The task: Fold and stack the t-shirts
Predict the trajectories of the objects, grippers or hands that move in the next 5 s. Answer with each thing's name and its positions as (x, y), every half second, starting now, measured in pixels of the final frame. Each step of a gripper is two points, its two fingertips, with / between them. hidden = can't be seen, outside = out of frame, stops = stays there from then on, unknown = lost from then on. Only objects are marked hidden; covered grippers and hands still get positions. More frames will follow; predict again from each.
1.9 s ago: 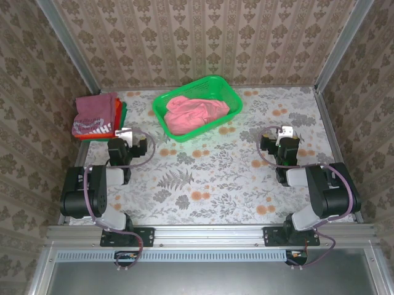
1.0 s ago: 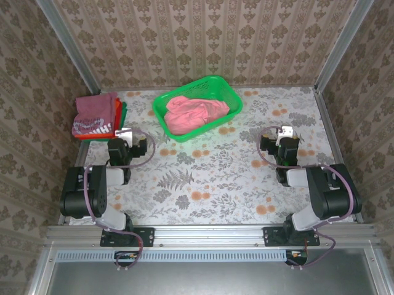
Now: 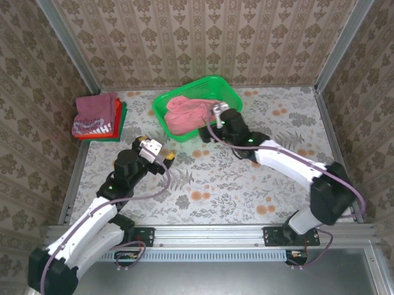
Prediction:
green plastic basket: (198, 108) (198, 108) (199, 106) (210, 108) (234, 109) (268, 104) (286, 99) (293, 95) (297, 94) stops
pink t-shirt: (193, 114) (193, 114) (195, 112) (207, 113) (231, 112) (264, 107) (281, 102) (287, 97) (292, 96) (290, 96) (288, 96)
robot's left gripper: (150, 139)/(170, 153) (139, 152)/(161, 163) (138, 153)/(160, 163) (144, 153)/(165, 163) (159, 152)/(177, 164) (170, 148)/(188, 163) (174, 148)/(191, 164) (176, 148)/(192, 163) (178, 146)/(194, 162) (197, 135)/(211, 151) (215, 126)/(228, 143)
robot's right gripper: (204, 128)/(225, 120) (165, 130)/(181, 122) (163, 129)/(168, 127) (175, 130)/(178, 129) (197, 128)/(200, 126) (231, 115)/(234, 114) (248, 109)/(251, 108) (255, 103)/(257, 102) (258, 102)/(263, 100) (252, 87)/(272, 86) (286, 89)/(305, 93)

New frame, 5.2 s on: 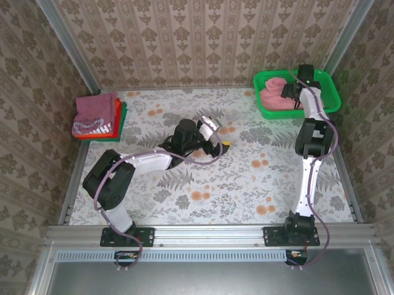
pink t-shirt: (288, 96) (286, 95) (272, 91) (234, 89) (203, 101) (204, 113) (209, 121) (210, 121) (212, 120) (215, 118) (216, 120)
robot's left gripper: (216, 126)/(229, 143) (218, 124)/(231, 141) (208, 124)/(222, 140) (187, 124)/(203, 136) (164, 129)/(183, 138) (151, 133)/(171, 138) (150, 139)/(168, 136) (149, 140)/(167, 135) (151, 138)/(168, 134) (177, 133)/(193, 130) (191, 129)/(204, 123)
robot's right gripper: (287, 94)/(303, 98) (293, 96)/(293, 96) (279, 60)/(279, 60) (236, 54)/(236, 54) (206, 62)/(206, 62) (229, 97)/(245, 101) (202, 120)/(217, 115) (207, 127)/(207, 127) (216, 91)/(216, 91) (221, 88)/(221, 88) (223, 90)/(223, 90)

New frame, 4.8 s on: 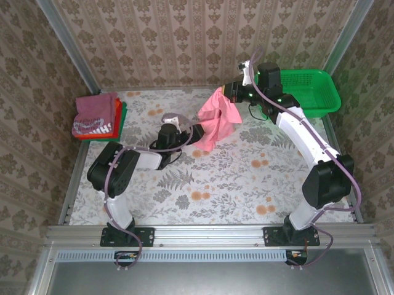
pink t-shirt: (216, 119) (217, 119) (220, 109) (226, 93) (223, 133) (208, 142) (208, 142) (209, 140) (199, 129) (201, 133) (196, 142)
robot's left gripper: (187, 133)/(202, 128) (200, 122)/(203, 120) (188, 104)/(188, 103) (186, 60)/(186, 59) (142, 119)/(156, 109) (148, 150)/(163, 139) (161, 168)/(174, 162) (169, 160)/(170, 160) (152, 132)/(153, 132) (135, 131)/(135, 131) (144, 136)/(144, 136)
robot's right gripper: (223, 88)/(223, 88) (225, 90)/(225, 90) (237, 66)/(237, 66) (240, 21)/(240, 21) (181, 126)/(181, 126) (194, 143)/(209, 141) (237, 155)/(250, 162) (245, 153)/(245, 153) (245, 99)/(245, 99) (250, 103)/(250, 103) (231, 110)/(234, 109)

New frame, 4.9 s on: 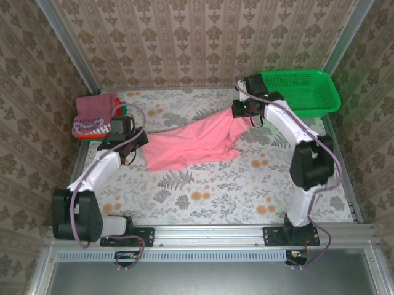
pink t-shirt: (196, 142) (196, 142) (197, 141) (197, 141) (197, 141) (197, 141) (197, 141) (198, 141) (202, 142) stops
robot's left gripper: (142, 135)/(143, 135) (138, 130)/(149, 124) (138, 151)/(151, 143) (142, 150)/(146, 147) (145, 146)/(145, 146) (144, 145)/(144, 144) (144, 145)/(144, 145) (142, 143)/(142, 143) (141, 145)/(141, 145) (144, 149)/(144, 149) (145, 150)/(145, 150)
robot's right gripper: (235, 110)/(236, 110) (225, 106)/(241, 106) (223, 140)/(236, 142) (223, 140)/(234, 142) (218, 146)/(227, 148) (220, 151)/(228, 154) (223, 154)/(228, 156) (237, 144)/(237, 144) (267, 141)/(267, 141) (262, 149)/(276, 156) (259, 152)/(269, 155)

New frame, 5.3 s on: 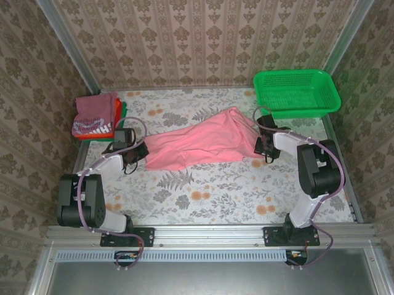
pink t-shirt: (204, 142) (200, 139) (197, 128) (193, 110) (187, 85) (180, 53) (195, 124) (198, 139) stops
robot's left gripper: (145, 150)/(145, 150) (142, 146)/(143, 146) (105, 91)/(105, 91) (75, 65)/(75, 65) (92, 47)/(93, 47) (75, 26)/(75, 26) (125, 145)/(125, 145) (122, 169)/(134, 160) (139, 140)/(157, 131) (144, 138)/(160, 129) (133, 136)/(151, 127)
robot's right gripper: (261, 151)/(270, 154) (265, 144)/(266, 144) (287, 77)/(287, 77) (309, 51)/(309, 51) (279, 38)/(279, 38) (289, 21)/(289, 21) (265, 141)/(265, 141) (257, 153)/(272, 161) (228, 143)/(245, 146) (226, 135)/(242, 140) (230, 132)/(246, 137)

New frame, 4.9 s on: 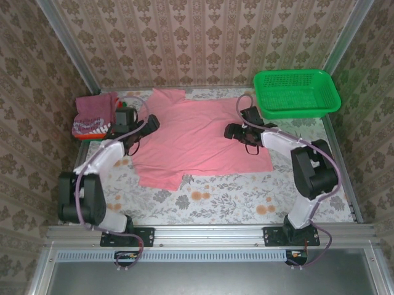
robot's left gripper: (136, 131)/(154, 122) (134, 178)/(146, 170) (139, 177)/(144, 173) (142, 174)/(143, 174) (142, 174)/(143, 174) (143, 174)/(143, 174) (140, 176)/(140, 175) (136, 166)/(136, 166) (136, 157)/(137, 157) (135, 151)/(135, 151) (136, 140)/(136, 140)
robot's right gripper: (229, 133)/(245, 138) (231, 135)/(248, 139) (231, 136)/(247, 141) (238, 140)/(254, 146) (267, 162)/(276, 169) (268, 170)/(270, 171) (273, 170)/(273, 170) (278, 172)/(278, 172) (273, 150)/(273, 150) (269, 135)/(269, 135) (269, 127)/(269, 127)

